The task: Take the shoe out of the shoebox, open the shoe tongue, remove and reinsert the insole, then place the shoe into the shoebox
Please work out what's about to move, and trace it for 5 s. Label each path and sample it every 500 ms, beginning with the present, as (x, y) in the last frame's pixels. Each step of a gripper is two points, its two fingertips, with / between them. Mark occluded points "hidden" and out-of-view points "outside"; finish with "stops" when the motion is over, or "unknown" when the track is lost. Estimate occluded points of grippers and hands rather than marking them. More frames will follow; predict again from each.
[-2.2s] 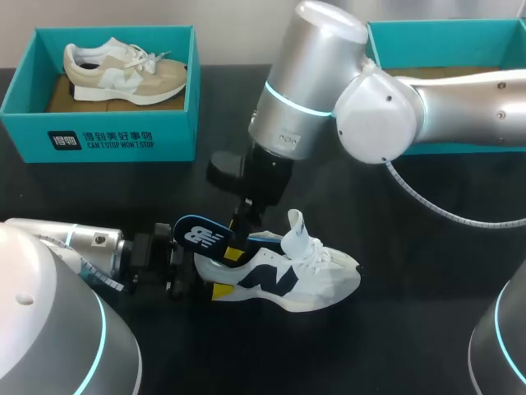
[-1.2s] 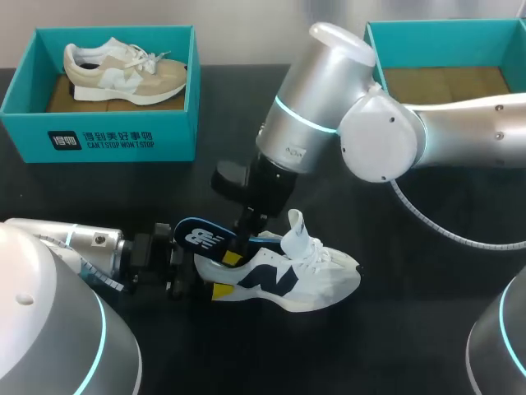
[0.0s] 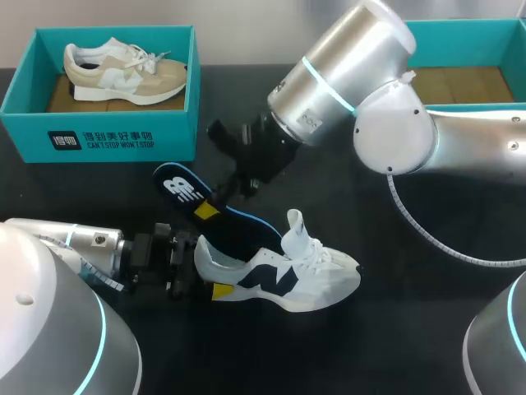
black and blue insole: (226, 222) (225, 217) (230, 168) (248, 128) (264, 100) (298, 89) (339, 114) (348, 132) (347, 171) (355, 181) (359, 186)
robot's right gripper: (200, 221)/(200, 220) (203, 217)/(203, 216) (207, 161)/(207, 160) (231, 143)/(231, 142) (258, 86)/(258, 85) (286, 85)/(285, 84) (323, 105)/(322, 104) (335, 119)/(334, 118) (335, 158)/(335, 157) (346, 171)/(346, 170) (349, 175)/(349, 174)

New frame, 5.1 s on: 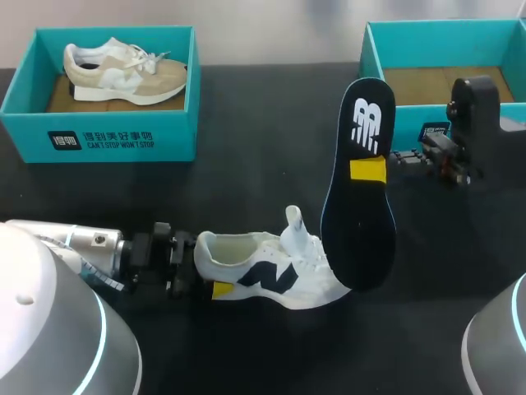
robot's left gripper: (232, 257)/(232, 290) (219, 255)/(218, 292) (212, 259)/(209, 298) (201, 257)/(199, 295) (192, 254)/(191, 294) (192, 254)/(191, 293) (197, 255)/(192, 296) (196, 251)/(189, 292) (202, 248)/(195, 289) (202, 233)/(196, 274) (213, 212)/(208, 252)

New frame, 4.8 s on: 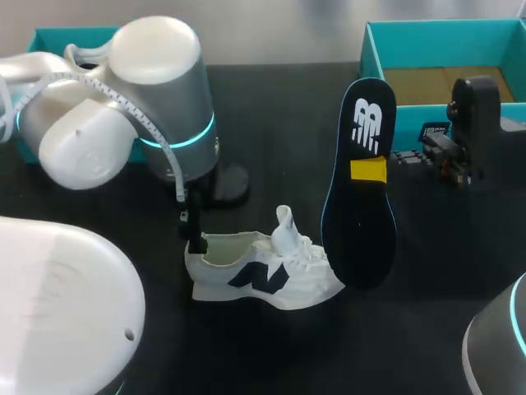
white sneaker with black logo: (266, 268) (265, 271) (265, 271) (266, 268) (266, 262) (263, 270) (247, 277) (237, 286) (238, 296) (252, 301) (259, 300)
robot's left gripper: (207, 216)/(202, 257) (227, 213)/(219, 252) (239, 224)/(232, 262) (245, 239)/(240, 266) (245, 252)/(244, 254) (246, 251)/(245, 253) (241, 246)/(240, 248) (231, 244)/(229, 246) (246, 261)/(243, 262) (265, 270)/(262, 271) (277, 275)/(275, 276)

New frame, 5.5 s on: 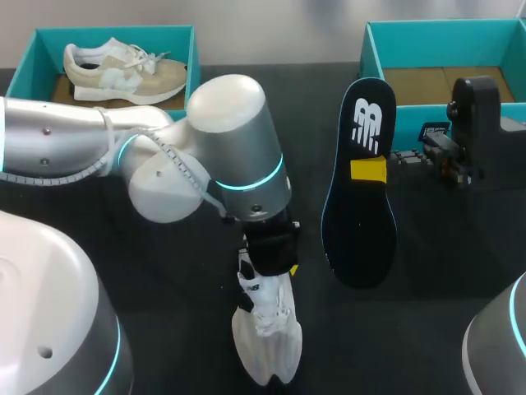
black and blue insole: (360, 187) (360, 187) (360, 187) (360, 187) (369, 170) (378, 153) (374, 118) (358, 91) (346, 84) (325, 86) (307, 91)
robot's left gripper: (288, 276)/(284, 277) (309, 251)/(273, 263) (294, 200)/(258, 228) (265, 139)/(248, 178) (238, 104)/(236, 149) (238, 97)/(236, 142) (238, 97)/(236, 142) (238, 97)/(236, 142) (238, 97)/(236, 142) (238, 91)/(238, 136) (250, 84)/(251, 126)
robot's right gripper: (350, 174)/(349, 174) (350, 174)/(349, 174) (350, 174)/(349, 174) (350, 174)/(349, 174) (350, 174)/(349, 174) (363, 157)/(363, 157) (366, 91)/(366, 91) (353, 66)/(353, 67) (327, 59)/(327, 61) (311, 55)/(311, 57) (297, 62)/(297, 63)

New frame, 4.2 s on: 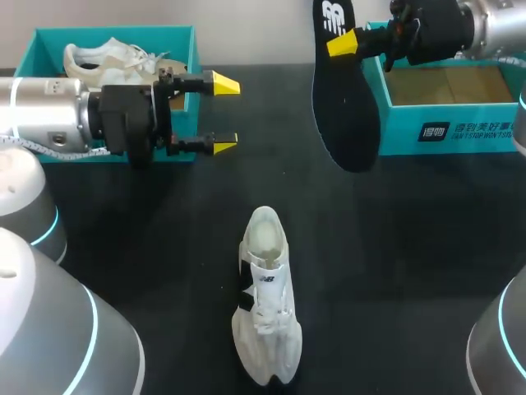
black and blue insole: (344, 82) (313, 89) (306, 92) (288, 98) (288, 97) (289, 95) (289, 93) (287, 87) (262, 105) (254, 102) (246, 99)
robot's left gripper: (238, 97)/(236, 142) (244, 90)/(244, 133) (257, 80)/(258, 122) (273, 82)/(273, 122) (285, 83)/(284, 106) (290, 86)/(289, 97) (295, 86)/(295, 91) (293, 85)/(293, 88) (268, 101)/(268, 104) (248, 110)/(248, 114) (246, 106)/(246, 110)
robot's right gripper: (327, 58)/(327, 60) (300, 57)/(300, 59) (296, 63)/(296, 64) (280, 70)/(280, 71) (279, 68)/(279, 70) (279, 69)/(279, 70) (279, 68)/(279, 70) (282, 59)/(282, 72) (308, 51)/(306, 95) (324, 54)/(322, 100) (324, 54)/(322, 100)

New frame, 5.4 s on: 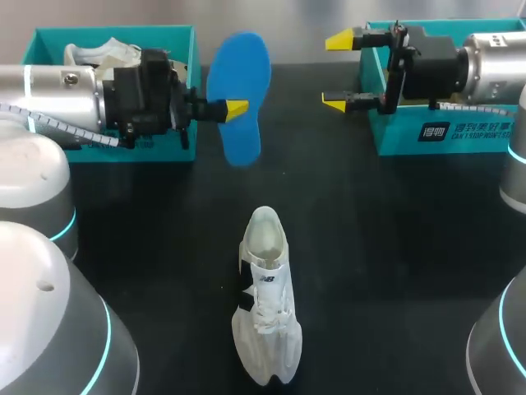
black and blue insole: (239, 96) (244, 106) (248, 115) (252, 123) (256, 125) stops
robot's left gripper: (245, 106)/(246, 109) (256, 122)/(257, 124) (258, 117)/(258, 116) (258, 119)/(257, 118) (261, 119)/(260, 117) stops
robot's right gripper: (324, 54)/(322, 100) (324, 54)/(322, 100) (324, 54)/(322, 100) (324, 54)/(322, 100) (323, 60)/(323, 104) (316, 55)/(330, 97) (297, 64)/(331, 99) (258, 74)/(307, 92) (232, 89)/(287, 91) (231, 75)/(287, 79) (274, 62)/(321, 83)

